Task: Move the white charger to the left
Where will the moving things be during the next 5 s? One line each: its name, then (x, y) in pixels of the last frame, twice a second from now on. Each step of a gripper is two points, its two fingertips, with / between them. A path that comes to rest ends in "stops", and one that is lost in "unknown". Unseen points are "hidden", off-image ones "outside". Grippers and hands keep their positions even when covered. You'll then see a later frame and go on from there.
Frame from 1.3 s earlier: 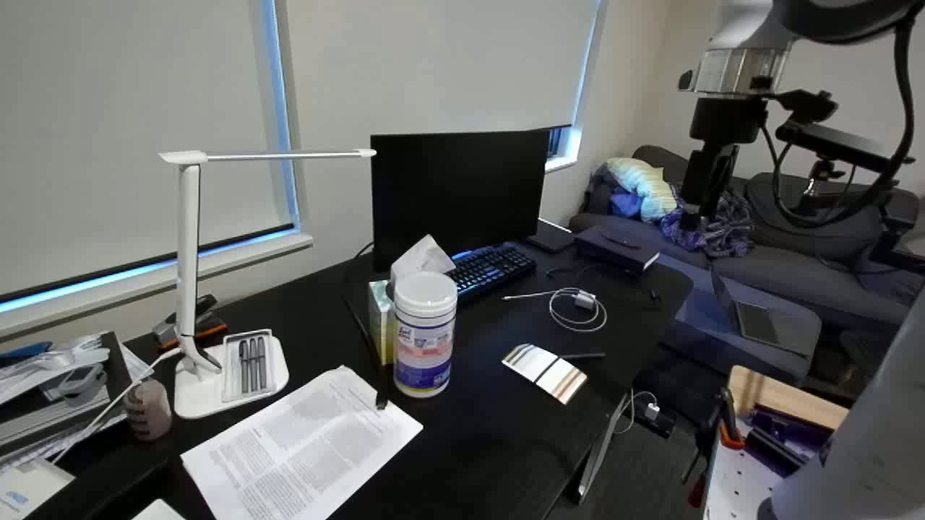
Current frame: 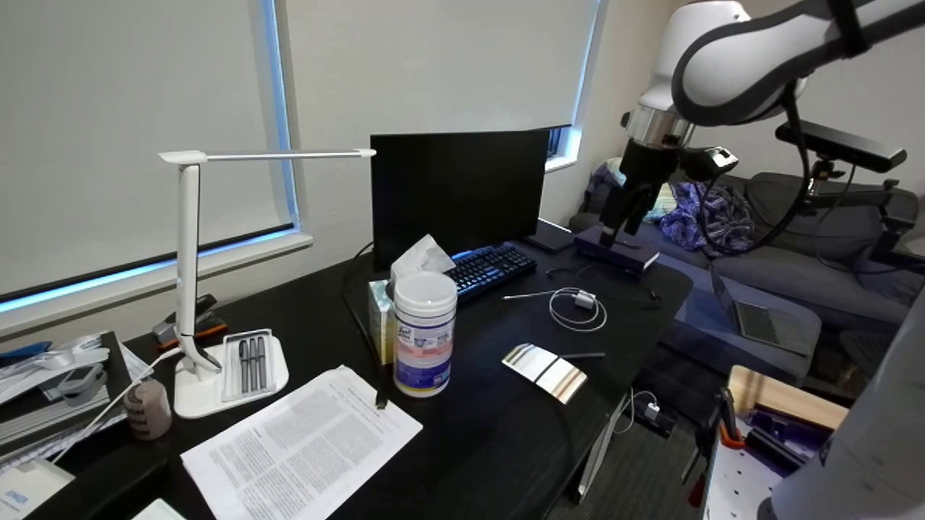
gripper: (629, 234)/(606, 246) (624, 242)/(597, 250) (615, 261)/(586, 266) (612, 261)/(584, 267) (588, 273)/(559, 278) (577, 281)/(548, 287) (574, 295)/(545, 300) (571, 303)/(542, 308) (563, 307)/(542, 310) (552, 307)/(545, 308) (552, 305)/(549, 306)

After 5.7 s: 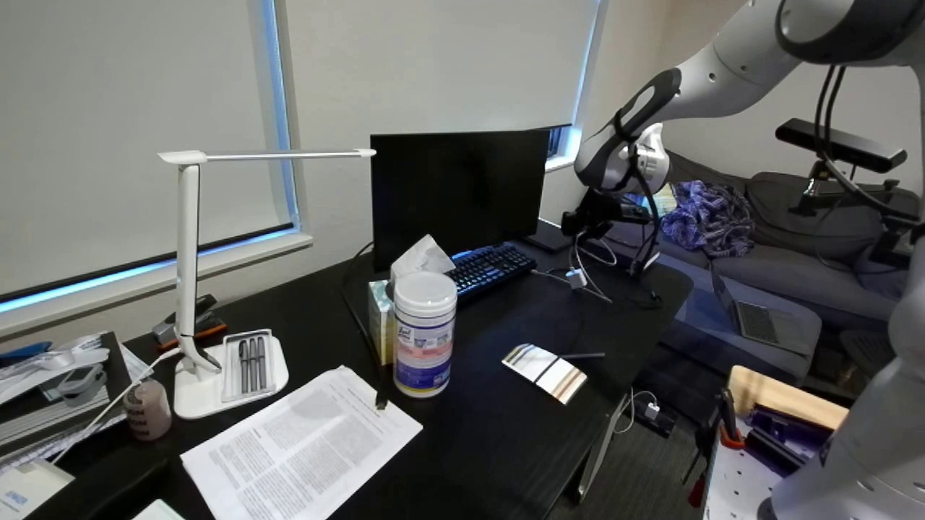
white charger with cable: (578, 273) (567, 273) (568, 289) (568, 293) (568, 293) (568, 293) (568, 293) (568, 293) (566, 293) stops
gripper: (576, 246)/(572, 246) (582, 218)/(578, 217) (588, 209)/(584, 208) (586, 241)/(566, 236) (584, 265)/(553, 262) (574, 279)/(543, 273) (573, 285)/(542, 277) (575, 289)/(545, 280) (563, 290)/(533, 280) (556, 290)/(536, 283) (551, 291)/(535, 287)

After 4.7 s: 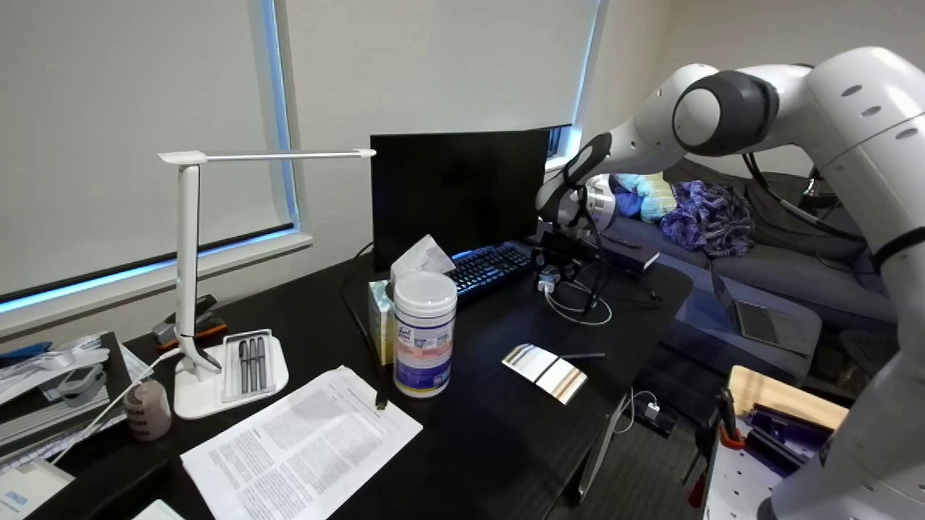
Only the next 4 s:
white charger with cable: (562, 293) (562, 302) (564, 311) (564, 316) (552, 326) (537, 355) (530, 372) stops
gripper: (554, 289)/(537, 283) (551, 298)/(535, 295) (552, 314)/(535, 316) (556, 311)/(539, 314) (533, 321)/(518, 329) (520, 347)/(506, 359) (514, 376)/(499, 389) (512, 351)/(485, 368) (521, 311)/(491, 324)

